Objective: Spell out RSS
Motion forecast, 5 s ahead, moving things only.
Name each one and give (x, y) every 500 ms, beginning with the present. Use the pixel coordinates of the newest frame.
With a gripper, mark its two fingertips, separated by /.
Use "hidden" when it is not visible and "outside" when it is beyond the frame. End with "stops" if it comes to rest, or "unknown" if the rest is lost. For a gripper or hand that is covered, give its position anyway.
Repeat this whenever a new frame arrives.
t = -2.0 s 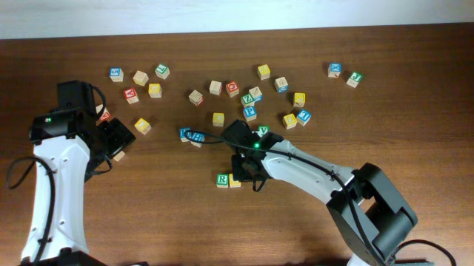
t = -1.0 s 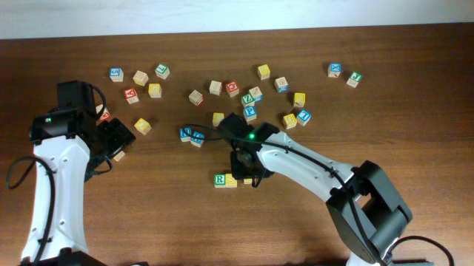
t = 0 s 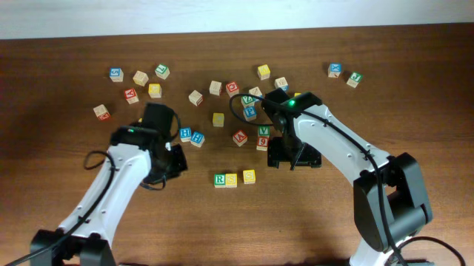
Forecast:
robot's left gripper: (172, 172)/(175, 171) (203, 179)/(203, 179) (213, 182)/(213, 182) (216, 180)/(216, 180) (200, 182)/(200, 182) (186, 182)/(186, 182) (187, 182)/(187, 182) (187, 181)/(187, 181) (195, 177)/(195, 177) (214, 179)/(214, 179) (215, 180)/(215, 180)
robot's right gripper: (278, 166)/(307, 166) (285, 168)/(285, 168) (281, 167)/(281, 167) (280, 171)/(280, 171) (274, 167)/(274, 167) (250, 164)/(250, 164) (249, 167)/(249, 167) (248, 171)/(249, 171) (279, 169)/(280, 169) (255, 177)/(255, 177) (262, 176)/(262, 176)

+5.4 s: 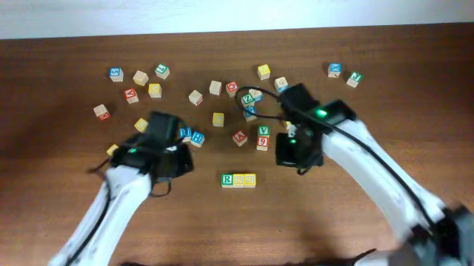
robot's left gripper: (185, 166)/(185, 166) (148, 168)/(184, 154) (148, 168)/(184, 154) (148, 168)/(184, 154) (148, 168)/(184, 154) (148, 168)/(184, 154) (148, 168)/(184, 154) (148, 168)/(184, 154) (148, 168)/(184, 154) (148, 170)/(184, 156) (132, 165)/(171, 163)
robot's right gripper: (284, 163)/(284, 163) (291, 204)/(333, 196) (313, 171)/(352, 166) (323, 176)/(360, 165) (326, 159)/(366, 148) (325, 163)/(362, 156) stops

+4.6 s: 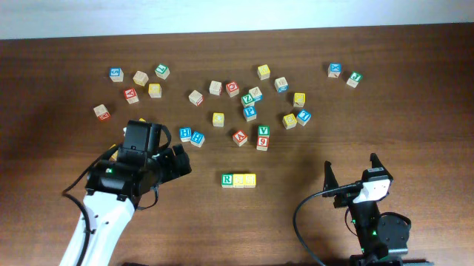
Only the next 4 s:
robot's left gripper: (148, 172)/(183, 159) (132, 175)/(171, 176) (129, 166)/(170, 171) (119, 170)/(159, 168) stops

